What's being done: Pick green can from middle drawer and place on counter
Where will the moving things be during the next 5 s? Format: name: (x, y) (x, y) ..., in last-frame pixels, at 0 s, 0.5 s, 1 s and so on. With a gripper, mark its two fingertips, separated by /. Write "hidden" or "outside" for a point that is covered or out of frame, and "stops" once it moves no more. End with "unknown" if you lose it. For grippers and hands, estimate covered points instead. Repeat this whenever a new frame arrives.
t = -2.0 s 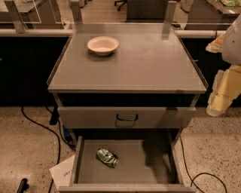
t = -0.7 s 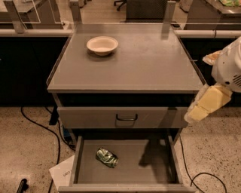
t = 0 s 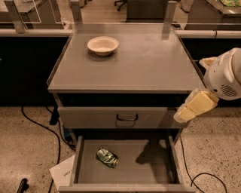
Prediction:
robot gripper with yellow fingers: (176, 119)/(200, 62) (174, 123)/(197, 70) (168, 133)/(192, 84) (162, 144)/(186, 98) (160, 148)/(185, 102) (157, 152)/(183, 108) (150, 163)/(174, 125) (145, 168)/(167, 131) (142, 169)/(163, 133) (141, 170)/(163, 136) (138, 170)/(158, 137)

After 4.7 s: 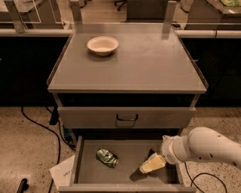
robot gripper with yellow fingers: (141, 170)/(163, 137) (136, 169)/(156, 137) (130, 168)/(147, 136) (126, 168)/(141, 136) (126, 169)/(143, 137) (118, 168)/(135, 138) (116, 168)/(134, 139) (116, 169)/(134, 140) (113, 172)/(131, 142) (111, 172)/(129, 143) (107, 172)/(125, 143)

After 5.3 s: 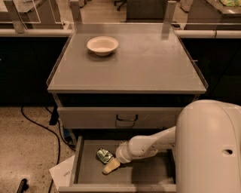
green can: (107, 158) (107, 158) (107, 158) (107, 157) (107, 154) (107, 153) (108, 154) (112, 152) (116, 149) (114, 143) (111, 141)
robot gripper with yellow fingers: (104, 172)/(122, 142) (103, 173)/(122, 143) (103, 173)/(121, 145) (105, 168)/(118, 147) (107, 162)/(114, 150) (107, 162)/(114, 150) (108, 163)/(116, 150) (112, 163)/(120, 149) (116, 159)/(124, 146) (114, 155)/(123, 140) (111, 154)/(120, 137)

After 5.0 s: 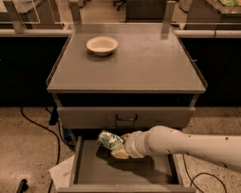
green can: (111, 141) (107, 137) (105, 136) (107, 136) (113, 132) (119, 127) (126, 121) (124, 116) (124, 101) (125, 85) (125, 74)
robot gripper with yellow fingers: (111, 154)/(120, 137) (108, 150)/(117, 131) (107, 150)/(115, 130) (109, 149)/(116, 128) (117, 145)/(123, 123) (124, 141)/(129, 117) (128, 135)/(135, 111) (127, 130)/(134, 106) (127, 115)/(135, 90) (129, 100)/(137, 75) (129, 88)/(138, 64)

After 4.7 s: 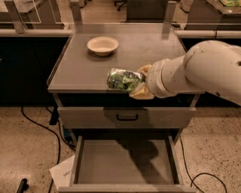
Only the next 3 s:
green can: (126, 80) (125, 70) (124, 66) stops
robot gripper with yellow fingers: (130, 95)/(138, 70) (129, 85)/(138, 60) (128, 81)/(137, 58) (126, 80)/(135, 59) stops

